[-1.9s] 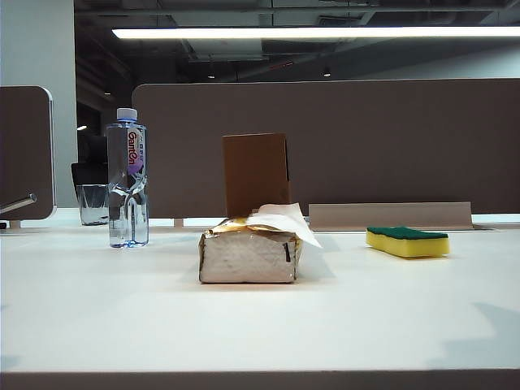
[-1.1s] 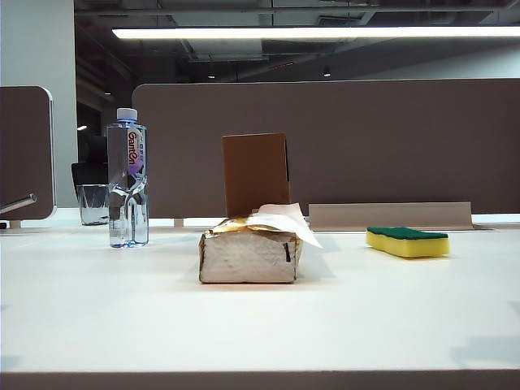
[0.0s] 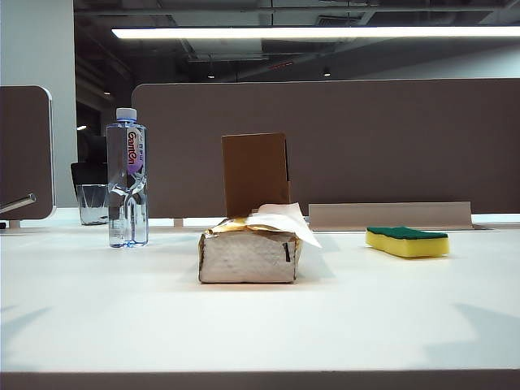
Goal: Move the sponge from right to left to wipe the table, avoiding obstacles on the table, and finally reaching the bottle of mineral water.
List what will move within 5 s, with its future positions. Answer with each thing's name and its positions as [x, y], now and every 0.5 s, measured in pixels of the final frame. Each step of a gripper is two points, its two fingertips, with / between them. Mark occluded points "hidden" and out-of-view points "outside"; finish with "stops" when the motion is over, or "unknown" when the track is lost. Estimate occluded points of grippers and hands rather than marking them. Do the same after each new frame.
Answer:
robot's left gripper: outside outside outside outside outside [12, 3]/outside [22, 26]/outside [35, 10]/outside [60, 5]/outside [62, 10]/outside [62, 10]/outside
robot's right gripper: outside outside outside outside [497, 5]/outside [470, 63]/[516, 86] [454, 94]/[496, 117] [432, 120]/[469, 142] [421, 158]/[456, 182] [398, 187]/[432, 209] [399, 221]/[434, 241]

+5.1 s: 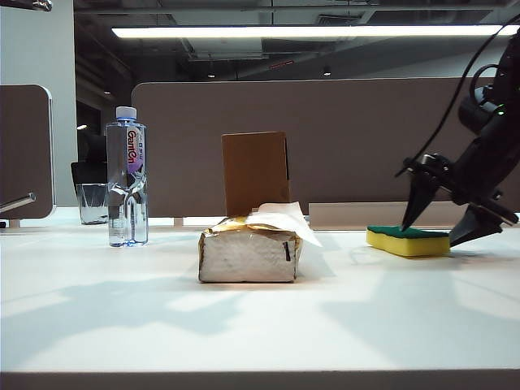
yellow and green sponge: [407, 242] [406, 242] [408, 239] [410, 238] [417, 241] [438, 250] [467, 264] [494, 280] [513, 294] [512, 302] [494, 304]
robot's left gripper: [62, 10]/outside [63, 9]/outside [62, 9]/outside outside outside outside outside outside outside outside outside
robot's right gripper: [396, 228]/[431, 247] [394, 235]/[426, 250] [406, 249]/[409, 251] [408, 251]/[410, 252] [415, 259]/[417, 260] [437, 269]/[439, 270] [465, 286]/[468, 287] [508, 306]/[511, 307] outside outside [518, 326]/outside

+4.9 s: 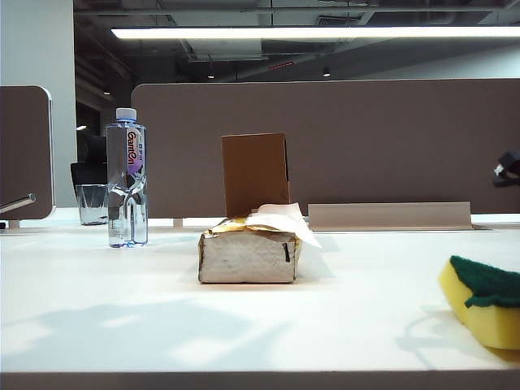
yellow and green sponge: [502, 304] [436, 302] [312, 296] [267, 294] [261, 302] [258, 307] stops
robot's right gripper: outside [447, 322]/[450, 324] [314, 313]/[317, 315] [270, 310]/[273, 312] [248, 299]/[270, 314] [255, 258]/[302, 292] [284, 174]/[323, 203] [435, 121]/[473, 143] [494, 33]/outside outside outside

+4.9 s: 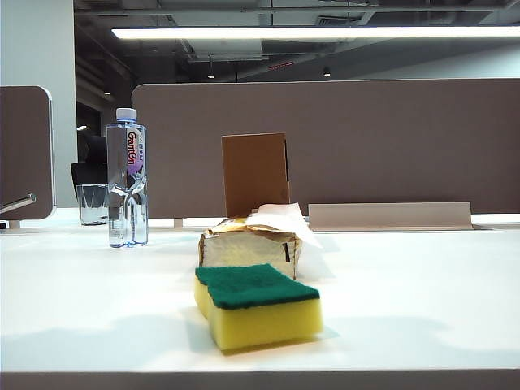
yellow and green sponge: [258, 307] [258, 307] [258, 307] [258, 307] [258, 307] [258, 307] [258, 307] [295, 312] stops
robot's left gripper: outside [3, 14]/outside [59, 109]/outside [131, 206]/[171, 116] [155, 275]/[202, 199] [180, 299]/[230, 227] [202, 293]/[249, 224] [236, 315]/[288, 246] [236, 317]/[277, 275] [236, 316]/[267, 288] [267, 322]/[285, 306]

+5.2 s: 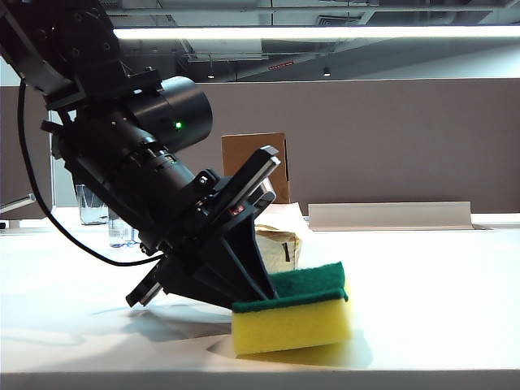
yellow and green sponge: [292, 310] [262, 308] [200, 302] [157, 301] [82, 300] [27, 293] [17, 283] [37, 270] [80, 257] [118, 246] [118, 247]
robot's left gripper: [269, 324]/[270, 323] [247, 325]/[249, 323] [181, 320]/[183, 319] [136, 326]/[138, 324] [52, 325]/[55, 323] outside outside [24, 277]/[26, 276] [98, 263]/[99, 263] [110, 257]/[111, 256] [93, 256]/[114, 248]

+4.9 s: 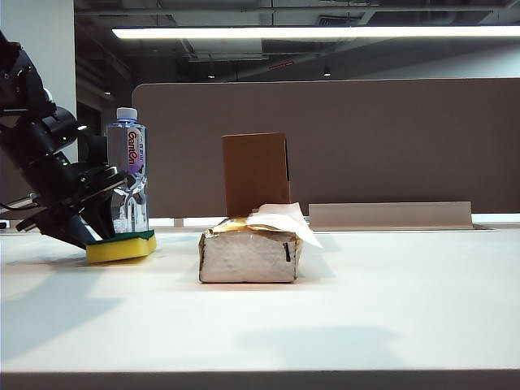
yellow and green sponge: [120, 247] [111, 249] stops
robot's left gripper: [101, 257]/[115, 251] [82, 246]/[108, 236] [75, 191]/[107, 177] [57, 37]/[88, 13] outside outside outside stops

